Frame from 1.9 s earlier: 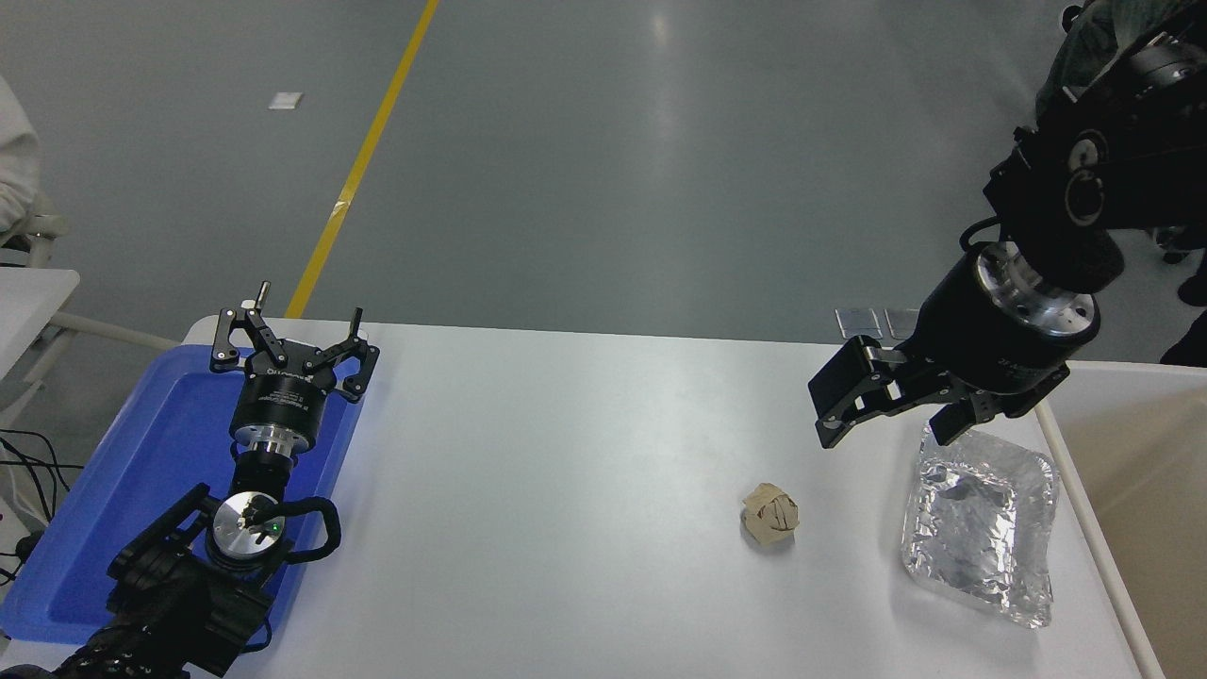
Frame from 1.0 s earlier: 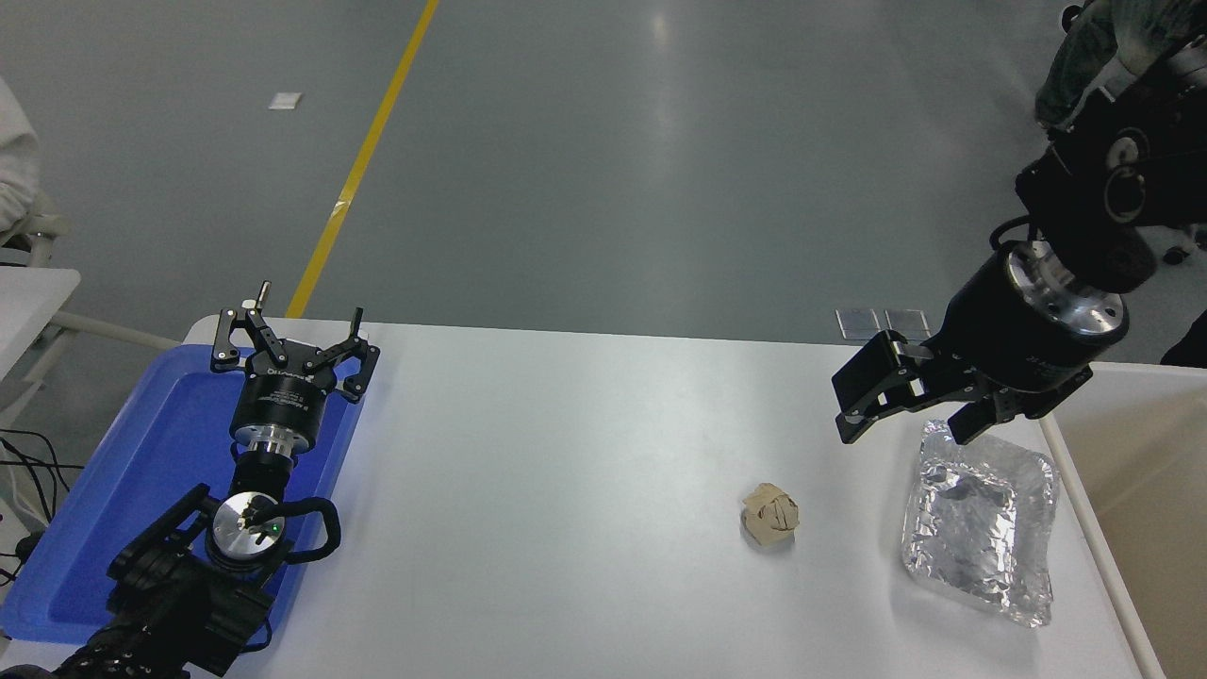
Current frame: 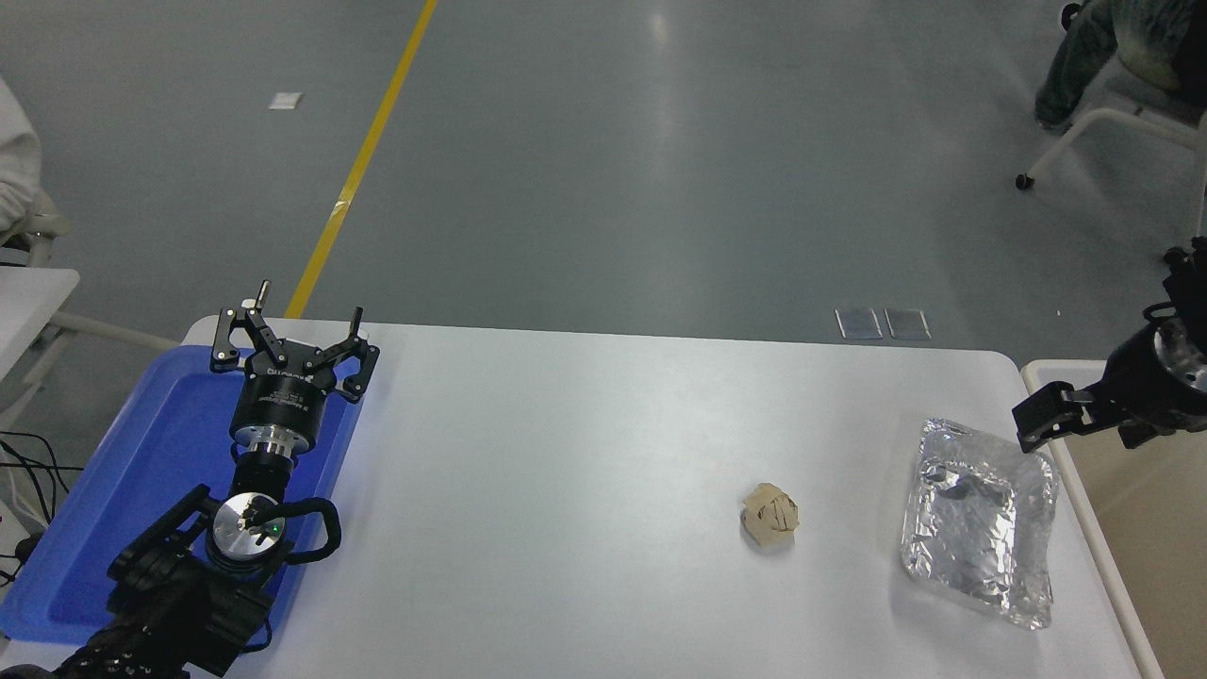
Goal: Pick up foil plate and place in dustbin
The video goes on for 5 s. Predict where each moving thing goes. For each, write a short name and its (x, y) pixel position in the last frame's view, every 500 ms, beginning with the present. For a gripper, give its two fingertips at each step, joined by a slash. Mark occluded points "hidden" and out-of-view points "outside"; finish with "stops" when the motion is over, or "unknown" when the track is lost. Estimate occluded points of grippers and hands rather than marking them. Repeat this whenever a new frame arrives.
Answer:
aluminium foil tray: (979, 522) (979, 522) (979, 522) (979, 522) (979, 522) (990, 537) (989, 518) (1009, 485) (1052, 453) (1087, 409) (1133, 383)
robot's right gripper: (1040, 452)/(1136, 448) (1052, 504)/(1142, 501) (1040, 502)/(1126, 506) (1033, 521)/(1110, 529) (1036, 536)/(1076, 541) (1045, 540)/(1045, 540) (1033, 521)/(1033, 521) (1066, 480)/(1066, 480) (1115, 442)/(1115, 442) (1172, 381)/(1172, 381) outside

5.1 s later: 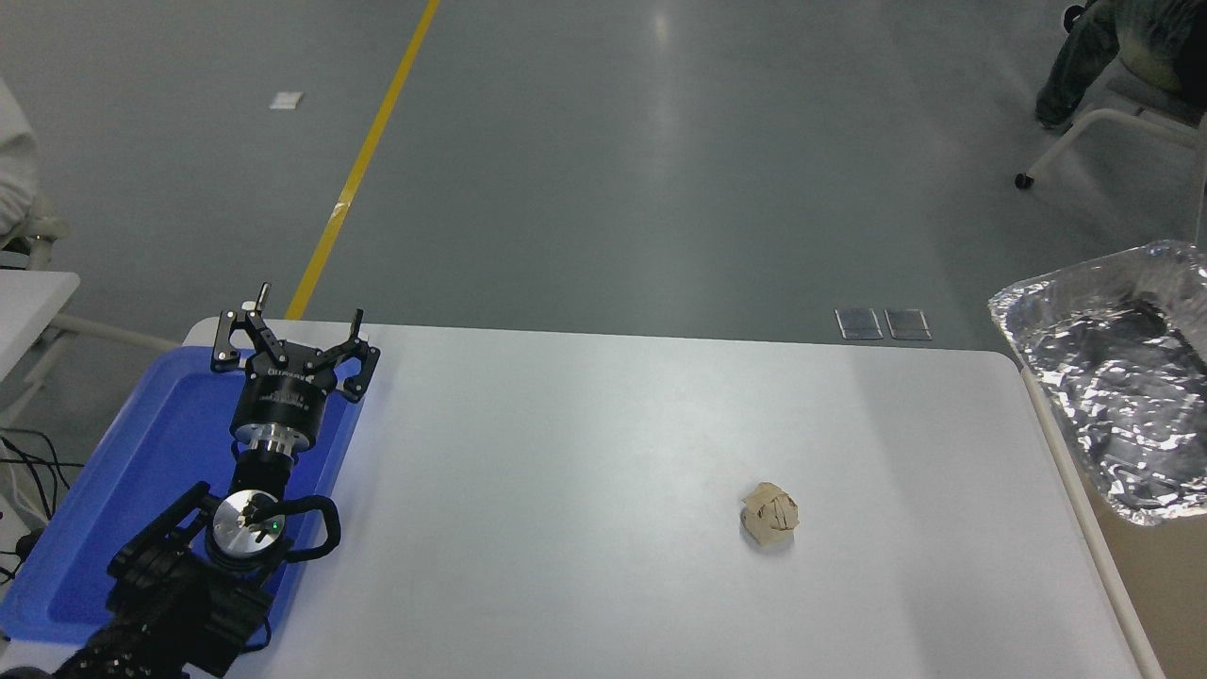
aluminium foil tray: (1145, 379) (1205, 387) (1205, 437) (1205, 490) (1200, 528) (1173, 562) hidden hidden hidden hidden hidden
robot's right gripper: outside outside outside outside outside outside (1182, 447)/outside (1125, 427)/outside (1056, 425)/(1148, 420) (963, 406)/(1051, 394) (882, 408)/(968, 391)

